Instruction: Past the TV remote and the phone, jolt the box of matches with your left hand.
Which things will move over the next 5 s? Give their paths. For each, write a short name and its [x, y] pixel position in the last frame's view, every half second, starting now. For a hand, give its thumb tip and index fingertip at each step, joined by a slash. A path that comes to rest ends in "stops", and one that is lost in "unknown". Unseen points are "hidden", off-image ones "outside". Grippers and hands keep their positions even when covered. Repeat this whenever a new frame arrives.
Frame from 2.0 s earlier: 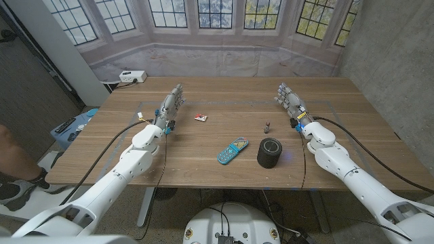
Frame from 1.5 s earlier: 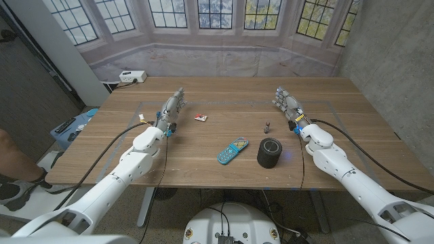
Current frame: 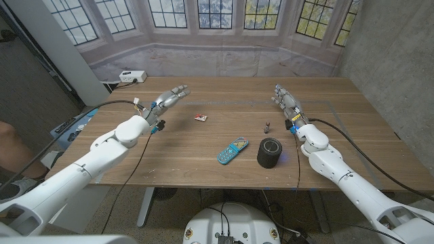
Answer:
left robot hand: [189, 92]/[186, 86] [191, 94]/[189, 85] [193, 96]/[193, 85] [195, 99]/[196, 87] [194, 102]/[197, 91] [192, 105]/[199, 94] [193, 107]/[200, 96] [192, 108]/[200, 98] [192, 111]/[199, 101] [192, 113]/[199, 103] [193, 117]/[200, 105]
right robot hand: [272, 98]/[276, 86] [272, 97]/[275, 86] [274, 97]/[278, 86] [277, 97]/[280, 86] [278, 97]/[280, 85] [279, 97]/[280, 85] [281, 96]/[283, 85] [282, 96]/[284, 85] stops

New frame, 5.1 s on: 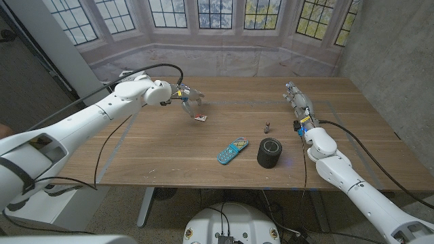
left robot hand: [193, 117]/[200, 106] [194, 118]/[201, 107] [195, 119]/[201, 108] [195, 119]/[202, 110] [195, 121]/[202, 112] [195, 122]/[202, 114] [196, 123]/[202, 114] stops

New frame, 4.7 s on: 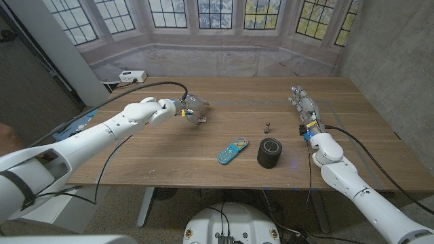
red and white matchbox: [201, 119] [201, 119] [201, 119] [202, 118] [203, 117] [203, 116] [207, 114] [211, 113] [214, 112] [216, 111] [217, 111]
left robot hand: [199, 123]/[202, 117] [198, 123]/[202, 117] [199, 124]/[203, 117] [200, 123]/[203, 116] [201, 122]/[204, 115] [201, 121]/[204, 114] [204, 119]/[207, 112] [208, 117]/[211, 111] [211, 116]/[214, 110] [213, 115]/[215, 109] [215, 115]/[217, 109]

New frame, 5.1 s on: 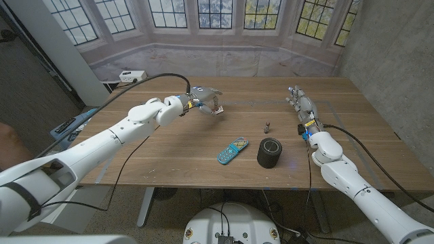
red and white matchbox: [218, 110] [221, 109] [222, 109] [222, 109] [224, 114] [227, 119] [231, 124] [235, 128] [231, 124] [221, 112] [213, 100]
left robot hand: [215, 115]/[217, 108] [218, 113]/[220, 108] [219, 113]/[221, 108] [218, 113]/[220, 108] [221, 118]/[222, 112] [224, 124]/[225, 117] [228, 128]/[229, 121] [231, 133]/[233, 126] [227, 128]/[229, 122] [218, 116]/[220, 110] [209, 104]/[211, 98]

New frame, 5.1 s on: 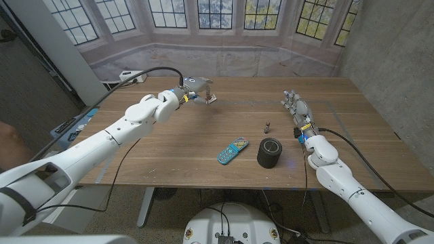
red and white matchbox: [212, 99] [206, 93] [204, 89] [207, 94] [213, 103] [219, 110] [226, 117] [230, 122] [229, 122] [224, 118] [218, 109]
left robot hand: [207, 102]/[210, 97] [203, 97]/[204, 91] [200, 93]/[201, 87] [203, 98]/[204, 92] [209, 107]/[210, 100] [215, 114]/[217, 108] [222, 121]/[224, 115] [226, 126]/[228, 120] [226, 127]/[227, 120] [221, 122]/[223, 116] [215, 113]/[216, 107]

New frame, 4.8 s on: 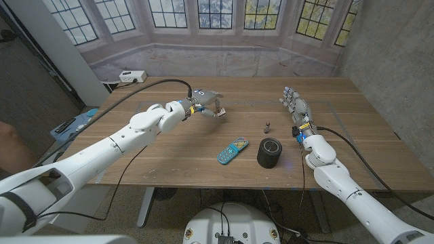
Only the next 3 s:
red and white matchbox: [220, 113] [213, 103] [206, 93] [200, 84] [197, 83] [203, 88] [211, 98]
left robot hand: [217, 117]/[218, 110] [210, 107]/[211, 101] [203, 98]/[204, 91] [196, 89]/[197, 83] [194, 89]/[194, 81] [199, 94]/[200, 87] [207, 102]/[209, 96]

